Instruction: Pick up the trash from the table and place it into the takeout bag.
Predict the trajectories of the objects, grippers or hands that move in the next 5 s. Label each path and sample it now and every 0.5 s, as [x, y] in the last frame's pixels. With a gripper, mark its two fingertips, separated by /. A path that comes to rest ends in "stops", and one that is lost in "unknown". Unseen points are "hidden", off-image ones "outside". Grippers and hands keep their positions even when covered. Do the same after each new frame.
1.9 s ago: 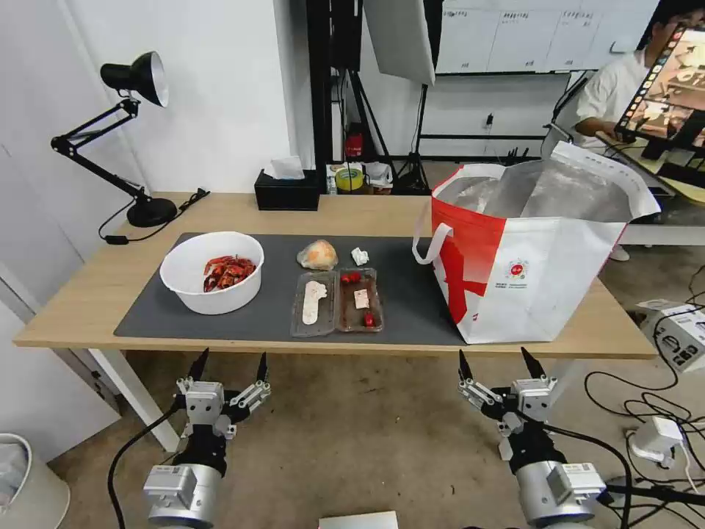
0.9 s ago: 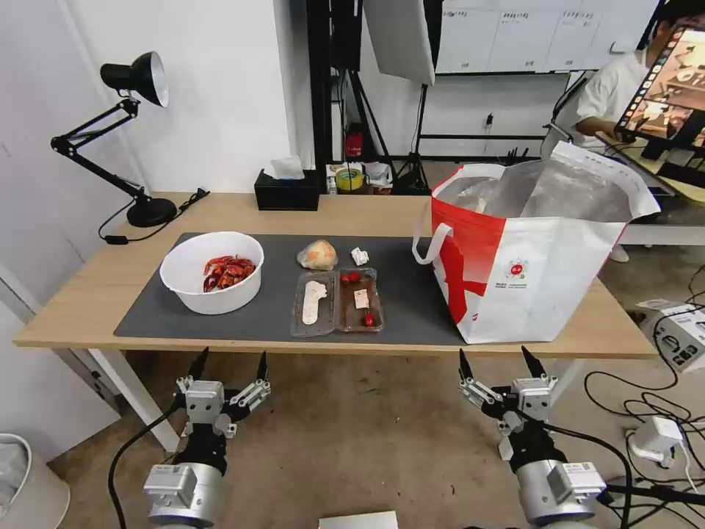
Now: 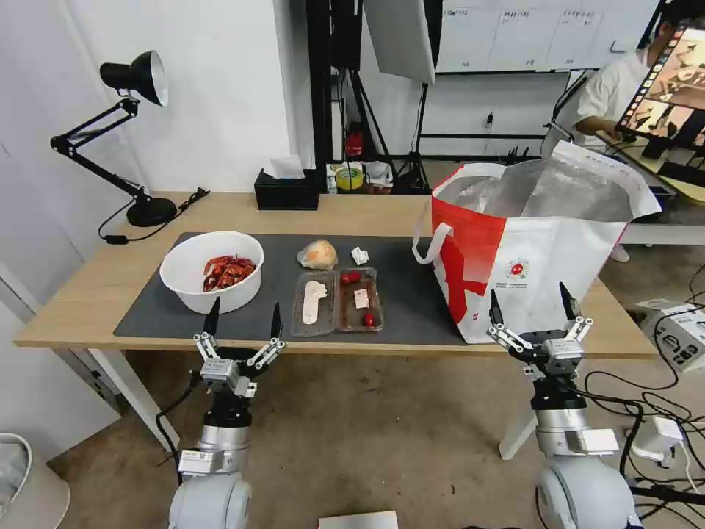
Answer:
clear plastic clamshell box: [337, 302] [337, 302] [337, 302] [337, 302] [337, 302] [337, 302] [337, 302] [337, 301] [342, 298] [353, 292] [358, 295]
robot's left gripper: [217, 301]/[278, 305] [226, 295]/[285, 296] [254, 311]/[296, 294] [310, 330]/[335, 301] [329, 343]/[350, 310] [325, 343]/[346, 308] [323, 340]/[344, 305] [318, 334]/[339, 300] [320, 320]/[340, 286] [331, 314]/[350, 279] [342, 322]/[364, 289]

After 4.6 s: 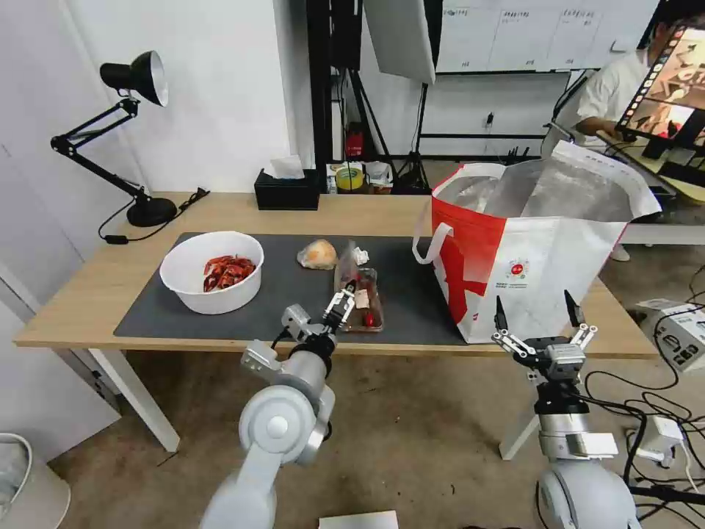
robot's left gripper: [336, 316]/[356, 282] [335, 309]/[359, 279] [331, 285]/[364, 280] [349, 284]/[359, 285] [359, 298]/[360, 298] [360, 308]/[360, 308] [359, 307]/[359, 307] [360, 306]/[360, 306] [363, 307]/[363, 307] [361, 309]/[361, 309] [357, 308]/[357, 308]
robot's right gripper: [565, 294]/[499, 300] [566, 294]/[500, 299] [562, 295]/[497, 300] [559, 297]/[495, 302] [557, 298]/[494, 304] [556, 300]/[493, 304] [514, 304]/[462, 305] [457, 314]/[415, 312] [452, 308]/[418, 298] [426, 306]/[395, 293] [414, 297]/[385, 283]

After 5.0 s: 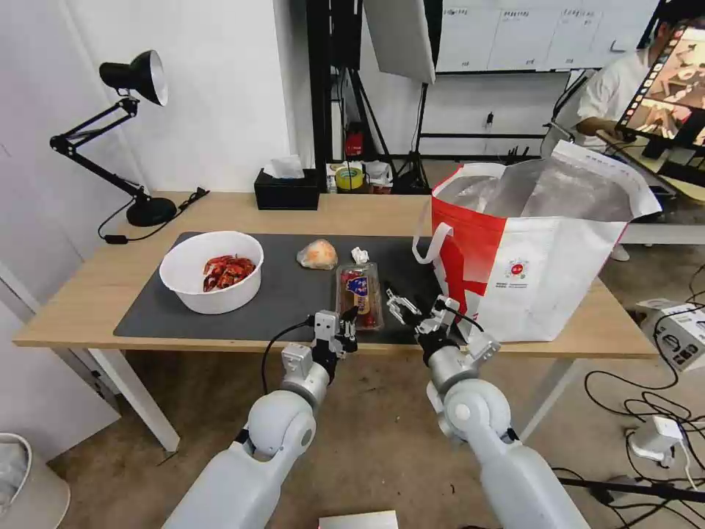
clear plastic clamshell box: [358, 296] [358, 296] [357, 296] [356, 296] [356, 297] [355, 297] [354, 297] [353, 298] [349, 298] [348, 295] [347, 286]
robot's left gripper: [357, 308]/[357, 308] [361, 309]/[361, 309] [358, 308]/[358, 308] [357, 309]/[357, 309] [355, 309]/[356, 309] [355, 309]/[355, 309] [355, 306]/[355, 306] [344, 297]/[351, 298] [301, 290]/[332, 292] [261, 302]/[307, 301] [254, 308]/[301, 305]
robot's right gripper: [414, 297]/[385, 283] [404, 298]/[374, 284] [393, 294]/[363, 280] [384, 295]/[354, 282] [381, 298]/[353, 286] [371, 296]/[359, 292] [365, 294]/[365, 294] [365, 293]/[365, 293] [360, 293]/[360, 293] [358, 288]/[358, 288] [356, 280]/[355, 280]

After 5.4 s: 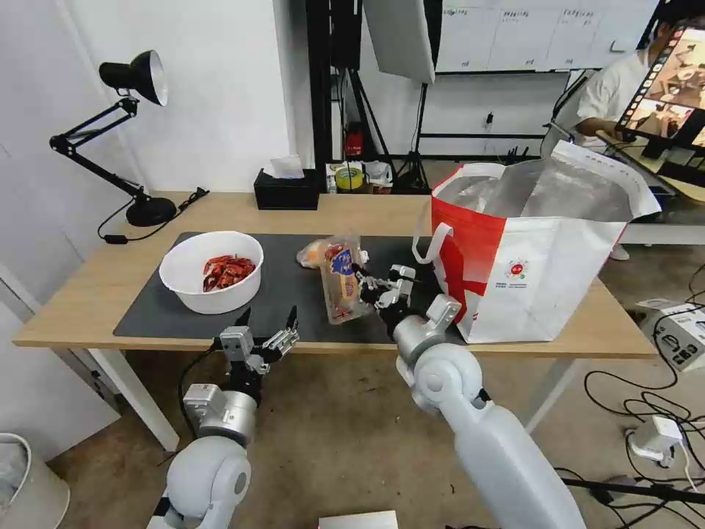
clear plastic clamshell box: [346, 278] [356, 248] [367, 219] [389, 196] [429, 170] [473, 151] [509, 144] [529, 159] [538, 175] hidden hidden
robot's right gripper: [354, 267]/[354, 267] [366, 233]/[365, 233] [382, 205]/[382, 205] [405, 185]/[405, 185] [443, 161]/[443, 161] [493, 142]/[493, 142] [531, 134]/[531, 134] [552, 143]/[552, 143] [564, 161]/[564, 160] [562, 172]/[558, 163] [570, 184]/[556, 149]

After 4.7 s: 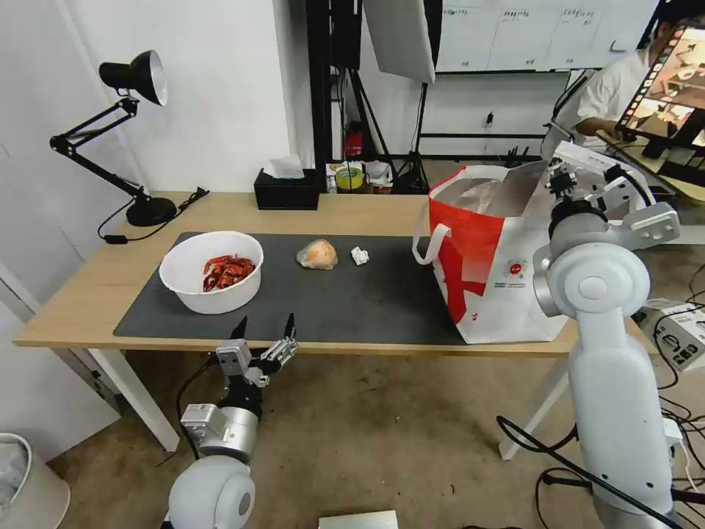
robot's left gripper: [245, 321]/[293, 315] [244, 319]/[292, 314] [243, 318]/[292, 312] [233, 315]/[283, 310] [220, 311]/[275, 311] [207, 320]/[263, 320] [206, 324]/[261, 324] [206, 323]/[262, 323] stops
robot's right gripper: [564, 180]/[556, 159] [575, 175]/[556, 128] [560, 152]/[526, 117] [538, 196]/[483, 193] [547, 246]/[488, 250] [545, 304]/[488, 307] [530, 322]/[476, 323] [515, 317]/[462, 320] [475, 309]/[424, 315] [447, 303]/[398, 310] [434, 296]/[386, 301]

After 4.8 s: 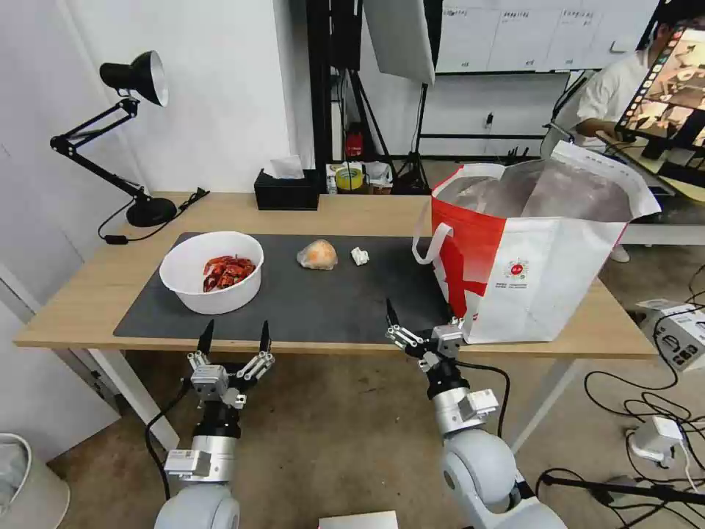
robot's right gripper: [438, 298]/[390, 304] [430, 284]/[384, 288] [411, 270]/[368, 271] [397, 268]/[356, 267] [390, 254]/[351, 251] [388, 253]/[350, 250] [388, 255]/[351, 252] [385, 253]/[348, 249] [382, 253]/[347, 250] [370, 253]/[353, 252] [364, 255]/[364, 255]

